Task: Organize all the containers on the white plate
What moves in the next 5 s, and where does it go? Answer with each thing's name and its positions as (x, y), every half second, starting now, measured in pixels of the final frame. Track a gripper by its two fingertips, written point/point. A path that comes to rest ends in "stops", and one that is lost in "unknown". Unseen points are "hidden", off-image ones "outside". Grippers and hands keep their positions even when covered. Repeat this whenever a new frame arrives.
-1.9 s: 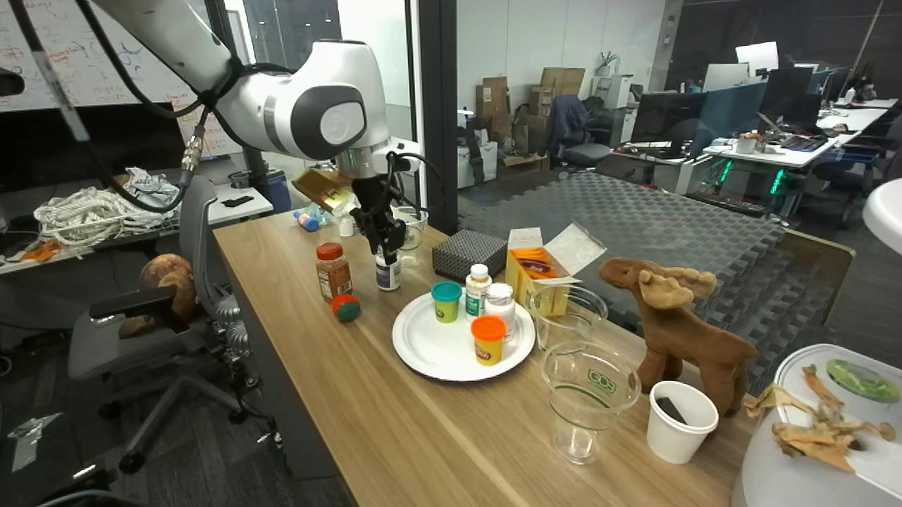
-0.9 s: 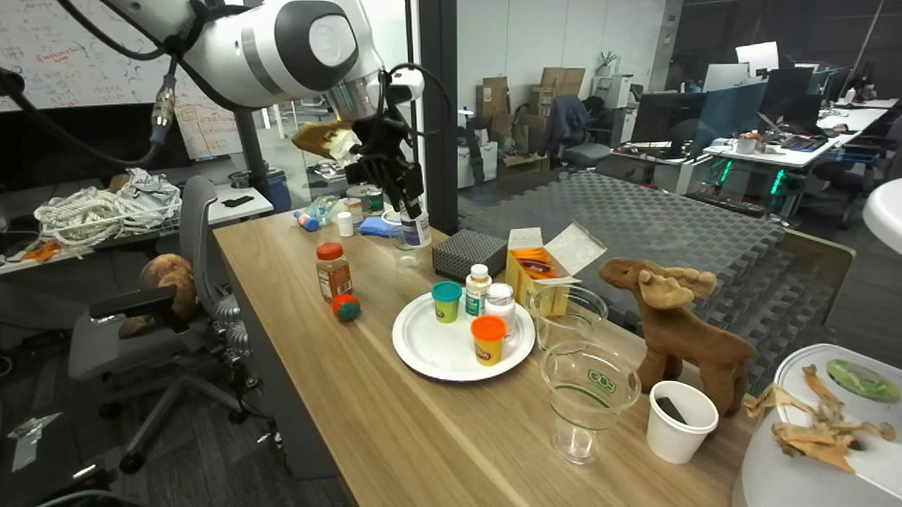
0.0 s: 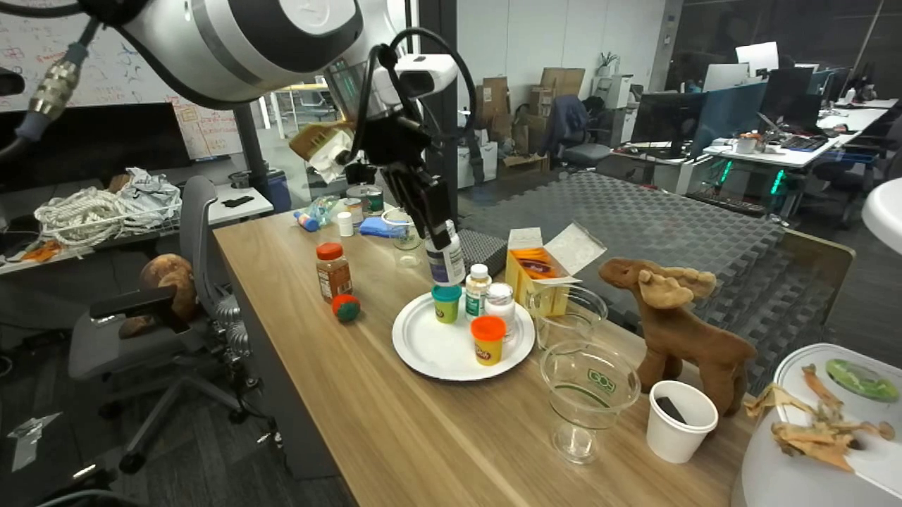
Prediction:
white pill bottle with purple label: (444, 255) (446, 296) (451, 310) (458, 316) stops
gripper: (444, 245)/(429, 236) (449, 293)/(434, 279) (450, 307)/(435, 291) (464, 311)/(448, 296) (475, 311)/(448, 289) (457, 282)/(422, 260) (371, 256)/(340, 240) (363, 232)/(333, 219) (336, 257)/(309, 239) (334, 264)/(307, 245) (343, 268)/(327, 257)

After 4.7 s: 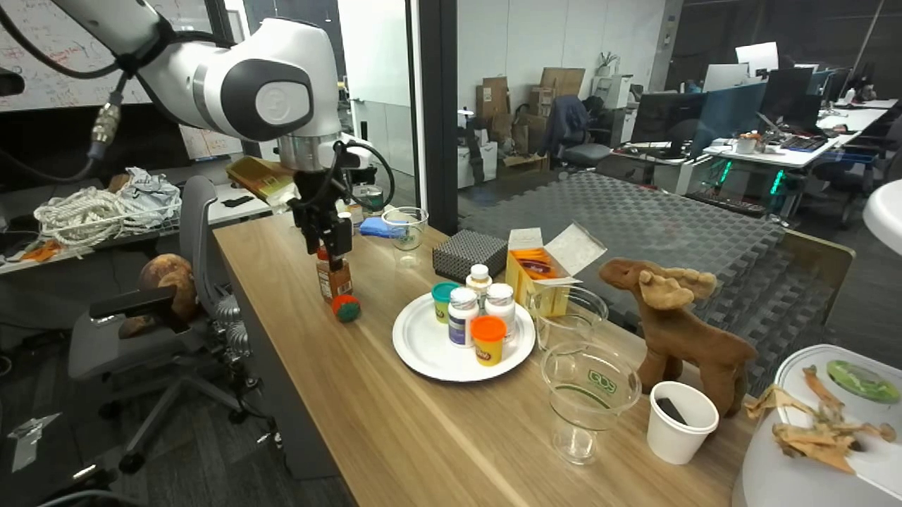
spice jar with red lid: (334, 273) (342, 272) (351, 262) (377, 234) (405, 271) (421, 309) (430, 329) (451, 326) stops
gripper: (337, 268)/(315, 251) (345, 267)/(330, 257) (351, 260)/(335, 250) (378, 220)/(362, 213) (415, 240)/(398, 231) (416, 315)/(401, 299) (430, 325)/(413, 306) (454, 325)/(434, 305) (458, 333)/(438, 312) (457, 336)/(437, 315) (454, 338)/(415, 303)

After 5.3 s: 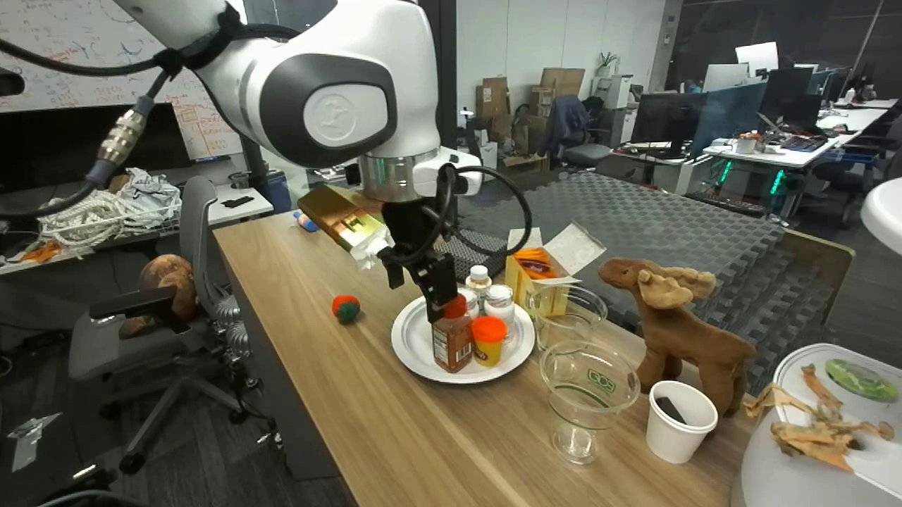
red and green plush strawberry: (345, 308) (345, 308) (345, 308) (345, 308) (345, 308) (345, 308) (345, 308) (354, 292) (364, 273) (393, 271) (416, 289)
gripper: (437, 320)/(400, 289) (346, 327)/(323, 298) (344, 327)/(320, 297) (349, 327)/(319, 297) (331, 334)/(298, 307) (342, 329)/(305, 308) (356, 321)/(318, 304) (357, 314)/(335, 305) (364, 295)/(342, 288) (412, 268)/(388, 264) (432, 303)/(407, 295)

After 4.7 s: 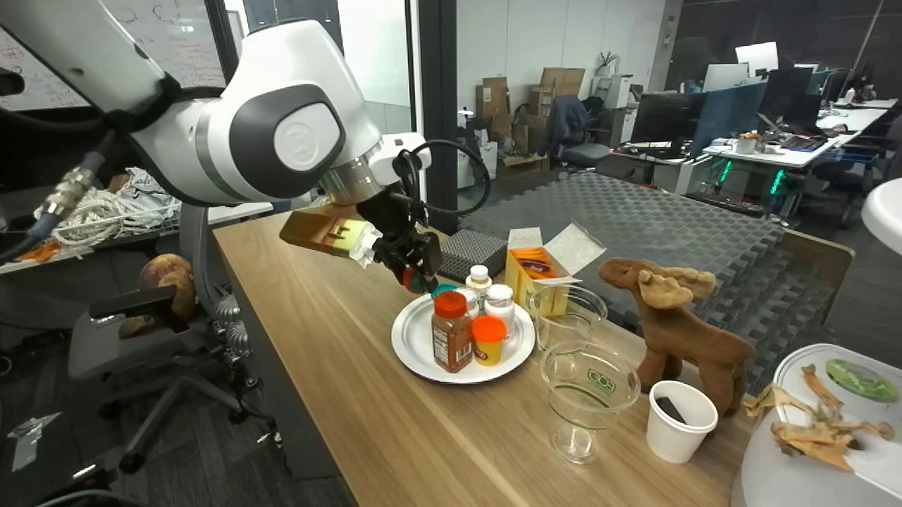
red and green plush strawberry: (417, 279) (415, 297) (420, 306) (425, 313) (430, 320) stops
gripper: (431, 286)/(406, 280) (428, 308)/(404, 300) (423, 303)/(382, 288) (408, 288)/(370, 274) (385, 277)/(349, 261) (386, 278)/(350, 263) (397, 252)/(361, 240) (399, 227)/(364, 219) (414, 220)/(381, 212) (421, 222)/(390, 214) (423, 220)/(401, 214)

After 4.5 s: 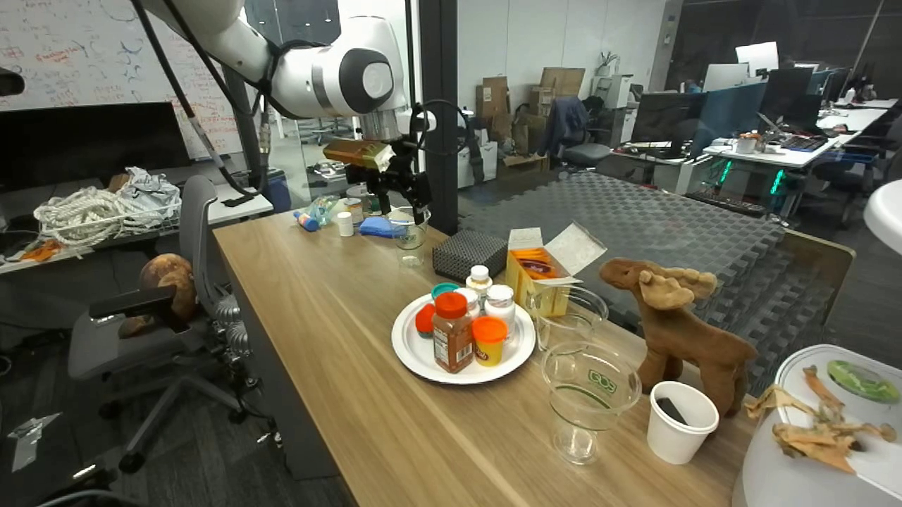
clear plastic cup: (409, 234) (410, 233) (411, 233) (411, 233) (411, 233) (411, 234) (411, 235) (412, 233) (416, 230) (422, 226) (428, 223)
gripper: (420, 222)/(389, 214) (423, 220)/(401, 214) (424, 217)/(395, 209) (433, 211)/(405, 204) (437, 217)/(409, 209) (437, 235)/(414, 228) (430, 226)/(423, 224) (425, 223)/(421, 222) (431, 197)/(427, 196) (431, 194)/(427, 193) (413, 225)/(410, 223)

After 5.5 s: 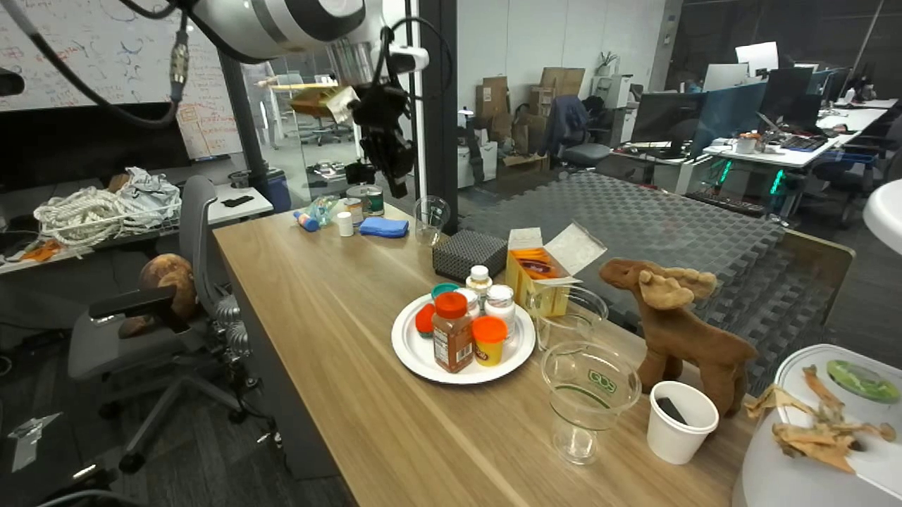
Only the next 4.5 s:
clear plastic cup: (430, 221) (430, 221) (430, 221) (430, 221) (435, 222) (447, 224) (453, 225) (453, 227) stops
gripper: (403, 196)/(400, 195) (368, 175)/(365, 174) (354, 192)/(345, 189) (355, 192)/(345, 189) (373, 186)/(357, 180) (463, 168)/(443, 148) (520, 249)/(511, 202) (528, 356)/(529, 289) (528, 434)/(534, 356) (572, 453)/(571, 373)

